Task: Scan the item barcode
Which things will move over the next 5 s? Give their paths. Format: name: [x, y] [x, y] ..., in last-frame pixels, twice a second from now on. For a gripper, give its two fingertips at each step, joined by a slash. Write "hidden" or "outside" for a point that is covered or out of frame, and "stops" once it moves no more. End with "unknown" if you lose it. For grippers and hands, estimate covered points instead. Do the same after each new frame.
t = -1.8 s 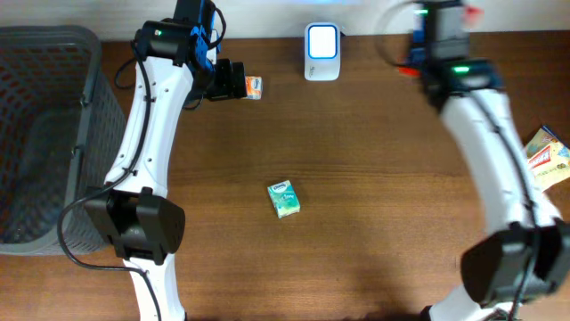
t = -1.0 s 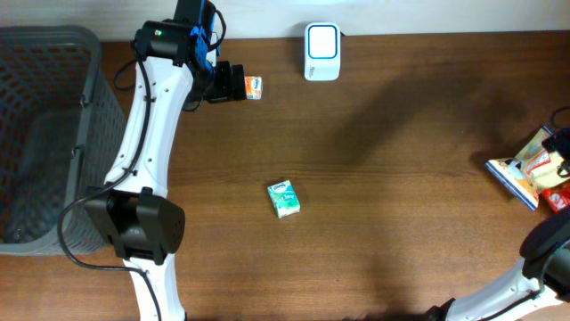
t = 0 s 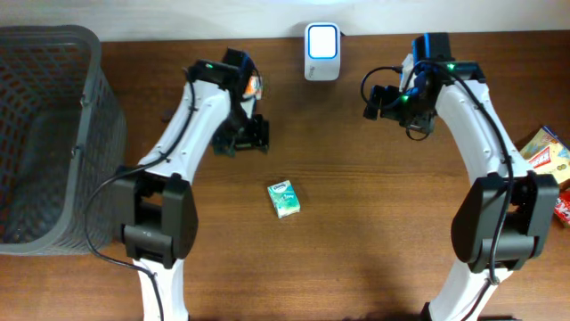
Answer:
green tissue pack: [284, 199] [286, 197] [291, 179] [297, 153] [298, 153] [298, 152] [292, 143] [273, 111] hidden hidden [279, 136]
robot's left gripper: [237, 155]/[265, 153] [260, 200]/[288, 201] [290, 172]/[298, 172] [269, 113]/[284, 116] [266, 147]/[288, 148] [285, 160]/[298, 159] [282, 154]/[285, 154] [251, 112]/[253, 112] [276, 135]/[290, 142] [294, 123]/[313, 130] [242, 116]/[260, 116]
robot's right gripper: [367, 113]/[404, 123] [402, 109]/[441, 121] stops

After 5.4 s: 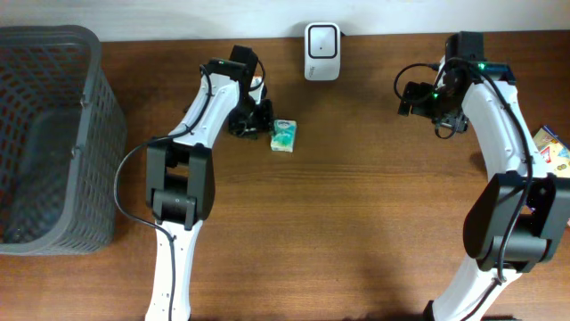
green tissue pack: [283, 136] [285, 136] [288, 136] [278, 126] [259, 111] hidden [289, 138] [289, 140] stops
robot's left gripper: [259, 136]/[274, 133] [267, 135]/[282, 132] [279, 139]/[292, 137] [274, 134]/[275, 134] [254, 121]/[255, 122] [273, 132]/[275, 134] [289, 140]/[294, 145] [292, 143]/[299, 148] [259, 127]/[267, 129] [280, 133]/[280, 133] [282, 141]/[282, 141]

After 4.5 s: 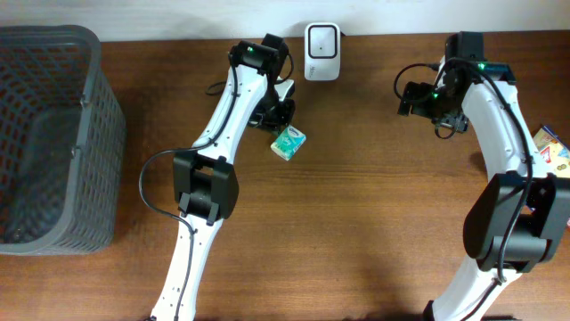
green tissue pack: [289, 143] [289, 143] [289, 144] [289, 144] [292, 145] [295, 146] [295, 146] [295, 146] [293, 146] [293, 146] [323, 150]
robot's left gripper: [280, 133]/[280, 133] [282, 141]/[282, 141] [272, 134]/[272, 134] [277, 123]/[277, 123] [281, 145]/[281, 145] [276, 130]/[282, 130] [257, 128]/[279, 131] [241, 124]/[279, 127] [230, 123]/[268, 124] stops
robot's right gripper: [403, 109]/[441, 121] [403, 109]/[441, 121] [403, 109]/[441, 121] [403, 109]/[441, 121] [403, 109]/[441, 122] [403, 109]/[441, 121] [400, 105]/[438, 118] [328, 137]/[346, 143] [287, 148]/[303, 153] [296, 150]/[309, 155] [319, 157]/[319, 157]

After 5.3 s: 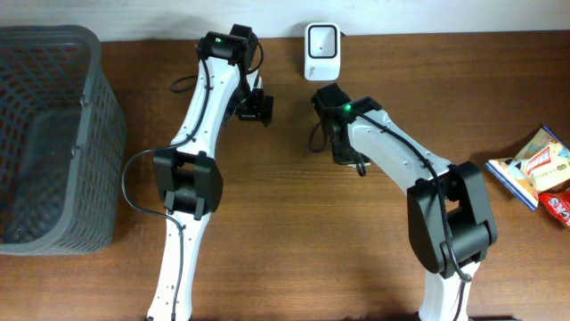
green tissue pack: [354, 152] hidden hidden [361, 161] [361, 162] [361, 163] [360, 162] [356, 159] [353, 154] stops
robot's left gripper: [228, 123]/[266, 124] [228, 124]/[266, 125] [228, 124]/[266, 125] [230, 126]/[268, 127] [313, 140]/[313, 140] [363, 166]/[363, 166] [356, 164]/[356, 164] [341, 159]/[341, 159] [331, 153]/[331, 153] [228, 90]/[272, 88] [208, 105]/[251, 99]
robot's right gripper: [366, 154]/[367, 154] [378, 161]/[379, 161] [353, 163]/[356, 162] [349, 154]/[353, 153] [394, 133]/[431, 147] [404, 132]/[441, 149] [404, 130]/[441, 146] [404, 130]/[441, 146] [404, 130]/[441, 146] [401, 123]/[437, 140] [383, 121]/[417, 137]

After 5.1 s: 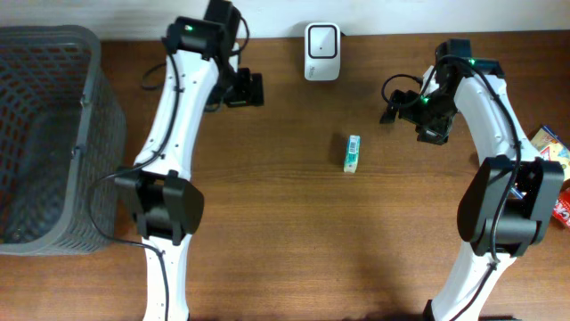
green tissue pack: [352, 153] [352, 153] [352, 153] [350, 153] [346, 151] [342, 149] [342, 149] [341, 150] [340, 151] [334, 155] [333, 155]
robot's left gripper: [215, 110]/[258, 104] [251, 121]/[293, 121] [300, 135]/[337, 137] [331, 149]/[360, 155] [332, 150]/[353, 156] [300, 129]/[320, 135] [220, 106]/[262, 108] stops
robot's right gripper: [383, 121]/[417, 137] [383, 121]/[417, 137] [382, 121]/[417, 137] [383, 121]/[417, 137] [383, 121]/[417, 137] [382, 121]/[417, 137] [383, 115]/[417, 131] [352, 121]/[383, 132] [346, 142]/[358, 147] [336, 148]/[350, 155] [338, 153]/[344, 156]

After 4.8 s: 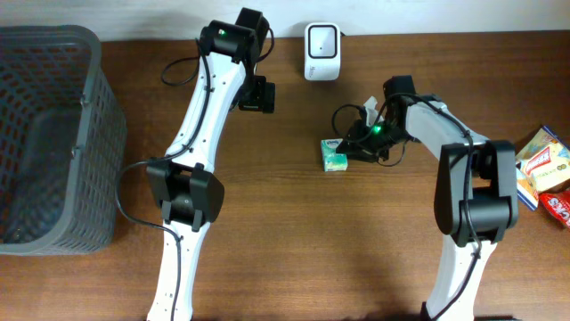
green tissue pack: [334, 155] [332, 154] [354, 85] hidden hidden hidden [509, 109] [540, 159] [552, 178] stops
robot's left gripper: [221, 108]/[263, 110] [221, 108]/[263, 110] [221, 107]/[263, 110] [221, 107]/[263, 109] [221, 107]/[263, 109] [221, 108]/[263, 110] [221, 109]/[263, 111] [221, 109]/[262, 111] [228, 95]/[268, 96] [227, 84]/[264, 81] [261, 112]/[288, 113]
robot's right gripper: [338, 151]/[346, 156] [340, 154]/[340, 155] [363, 83]/[363, 83] [339, 32]/[339, 32] [340, 40]/[340, 40] [371, 44]/[372, 44] [535, 124]/[536, 124] [535, 151]/[567, 179] [488, 100]/[512, 138] [480, 97]/[504, 135] [480, 97]/[504, 135]

